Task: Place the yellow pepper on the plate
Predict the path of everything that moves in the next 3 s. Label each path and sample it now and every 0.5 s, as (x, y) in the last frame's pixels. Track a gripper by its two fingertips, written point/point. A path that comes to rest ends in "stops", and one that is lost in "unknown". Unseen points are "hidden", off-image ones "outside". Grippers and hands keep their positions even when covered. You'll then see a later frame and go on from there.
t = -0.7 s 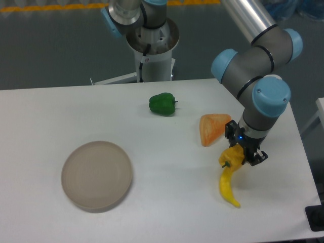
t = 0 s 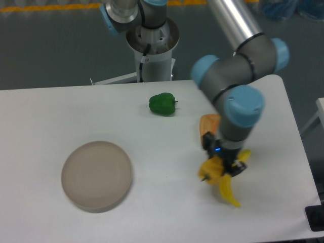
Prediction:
yellow pepper: (212, 170) (143, 173) (108, 170) (102, 169) stops
gripper: (225, 166)/(224, 165) (142, 170)/(141, 169) (108, 167)/(105, 163) (113, 174)/(97, 154) (157, 172)/(135, 153) (227, 166)/(205, 146) (250, 166)/(230, 144)

